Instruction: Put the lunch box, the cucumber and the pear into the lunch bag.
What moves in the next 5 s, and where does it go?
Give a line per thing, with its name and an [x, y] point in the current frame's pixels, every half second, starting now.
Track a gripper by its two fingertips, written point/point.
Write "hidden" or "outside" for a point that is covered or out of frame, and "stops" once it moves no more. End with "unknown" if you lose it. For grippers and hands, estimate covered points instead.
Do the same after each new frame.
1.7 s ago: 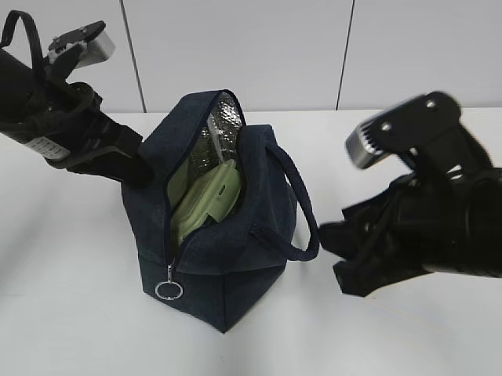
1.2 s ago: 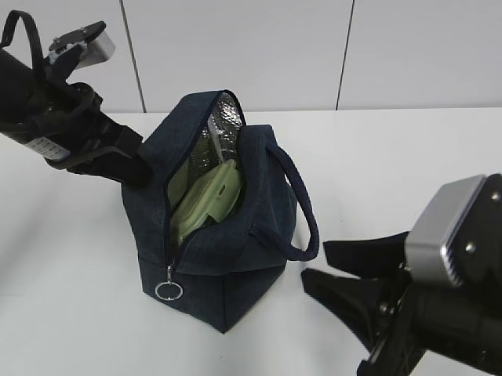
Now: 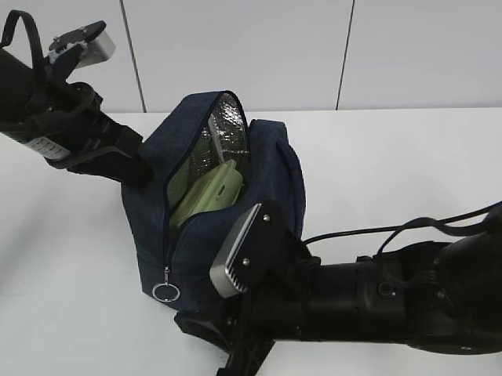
robot's left gripper: [151, 180]/[151, 180] [151, 181]/[151, 181] [136, 183]/[153, 186] [111, 208]/[138, 217] [102, 262]/[125, 277] [106, 261]/[129, 277] [115, 279]/[138, 296] [129, 285]/[151, 303] [108, 245]/[133, 261] [95, 207]/[121, 223] [94, 203]/[120, 219]
robot's right gripper: [180, 317]/[195, 289] [164, 317]/[181, 292] [171, 317]/[187, 292] [172, 317]/[188, 292] [171, 318]/[188, 294] [170, 317]/[188, 294] [166, 314]/[184, 292] [166, 314]/[184, 292] [165, 315]/[184, 293] [169, 316]/[188, 294] [165, 303]/[184, 282]

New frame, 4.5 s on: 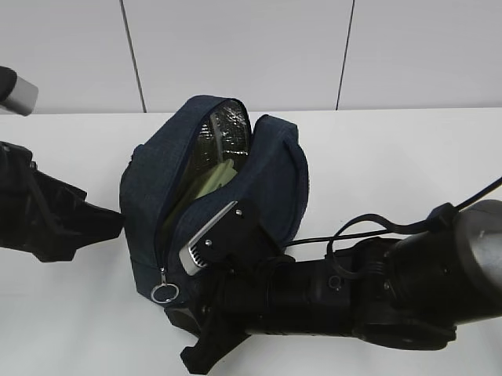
robot's right gripper: [169, 316]/[188, 294] [166, 304]/[185, 283] [165, 309]/[184, 288] [149, 314]/[167, 292] [141, 323]/[163, 296] [127, 327]/[162, 286] [118, 319]/[155, 280] [122, 328]/[161, 292] [128, 317]/[167, 281] [121, 313]/[160, 277] [119, 302]/[158, 267]

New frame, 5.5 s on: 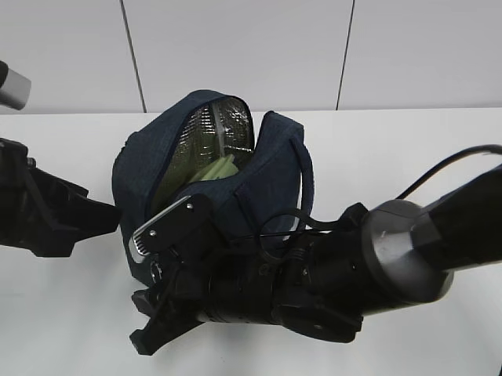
robot's right gripper: [136, 301]/[159, 281] [144, 302]/[162, 284] [149, 290]/[167, 273] [154, 290]/[170, 275] [156, 287]/[170, 273] [154, 283]/[169, 269] [157, 280]/[166, 271] [156, 272]/[166, 263] [161, 276]/[170, 267] [172, 276]/[172, 276] [166, 240]/[166, 240]

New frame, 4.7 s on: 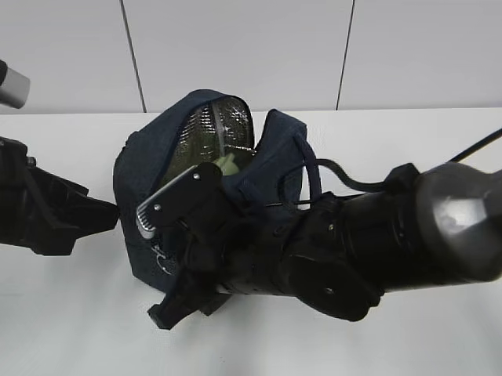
robot's right gripper: [172, 267]/[172, 267] [163, 231]/[163, 231] [142, 188]/[142, 188] [130, 156]/[130, 156] [155, 190]/[157, 188] [135, 319]/[159, 288] [147, 302]/[178, 267] [142, 306]/[173, 272] [144, 287]/[175, 255] [140, 278]/[170, 248] [143, 277]/[171, 249]

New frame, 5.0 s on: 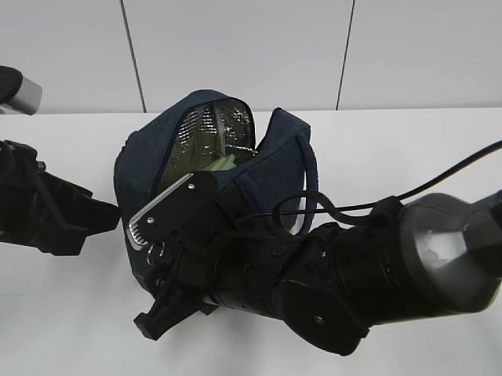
robot's right gripper: [143, 277]/[171, 249] [133, 275]/[162, 248] [140, 286]/[169, 258] [143, 276]/[169, 249] [152, 267]/[170, 248] [153, 266]/[170, 249] [156, 269]/[171, 253] [161, 255]/[162, 254] [161, 244]/[161, 244] [144, 213]/[144, 213] [134, 201]/[134, 201]

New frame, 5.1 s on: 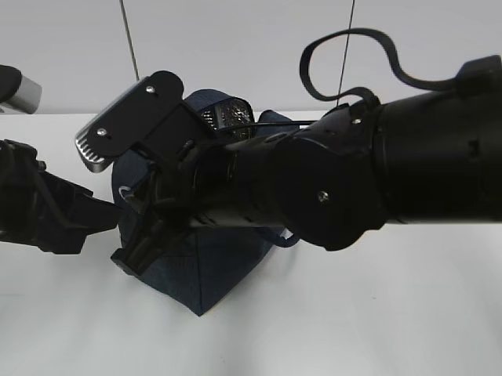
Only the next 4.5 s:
robot's left gripper: [101, 204]/[121, 215] [100, 205]/[120, 216] [100, 205]/[120, 217] [111, 216]/[129, 229] [91, 172]/[102, 178] [102, 182]/[112, 190] [125, 179]/[134, 187] [142, 195]/[143, 195] stops
robot's right gripper: [136, 198]/[136, 198] [158, 167]/[158, 167] [155, 141]/[155, 141] [165, 146]/[165, 146] [167, 148]/[167, 148] [166, 148]/[166, 148] [166, 148]/[166, 148] [167, 148]/[167, 148] [168, 126]/[168, 126] [217, 93]/[217, 93]

